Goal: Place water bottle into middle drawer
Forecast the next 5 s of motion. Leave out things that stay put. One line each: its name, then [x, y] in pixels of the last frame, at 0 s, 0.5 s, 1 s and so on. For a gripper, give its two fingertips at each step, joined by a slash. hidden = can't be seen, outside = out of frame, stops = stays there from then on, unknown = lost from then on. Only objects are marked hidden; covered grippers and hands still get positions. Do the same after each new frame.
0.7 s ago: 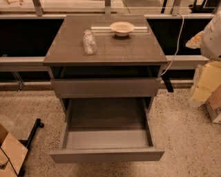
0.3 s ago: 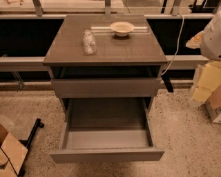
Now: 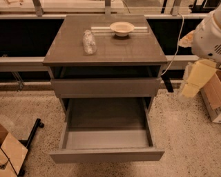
robot gripper with yellow fingers: [183, 100]/[179, 44] [158, 88]/[160, 41] [141, 81]/[148, 38] [128, 75]/[139, 35] [115, 68]/[130, 32] [105, 64]/[122, 32] [95, 59]/[113, 31] [86, 56]/[107, 33] [78, 53]/[102, 34] [74, 50]/[98, 35] [79, 46]/[97, 37]

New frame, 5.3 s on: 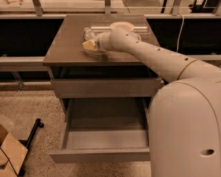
clear plastic water bottle: [91, 39] [96, 40] [101, 41] [104, 49] [102, 72] [101, 96] [98, 104] [96, 104] [93, 108] [96, 118] [99, 127]
robot gripper with yellow fingers: [83, 44]/[97, 39] [92, 48]/[104, 39] [101, 52]/[111, 39] [107, 61]/[116, 47] [107, 83]/[114, 68] [107, 105]/[113, 90] [102, 112]/[109, 99] [101, 112]/[107, 99] [99, 116]/[103, 103] [100, 125]/[105, 113] [103, 133]/[108, 123]

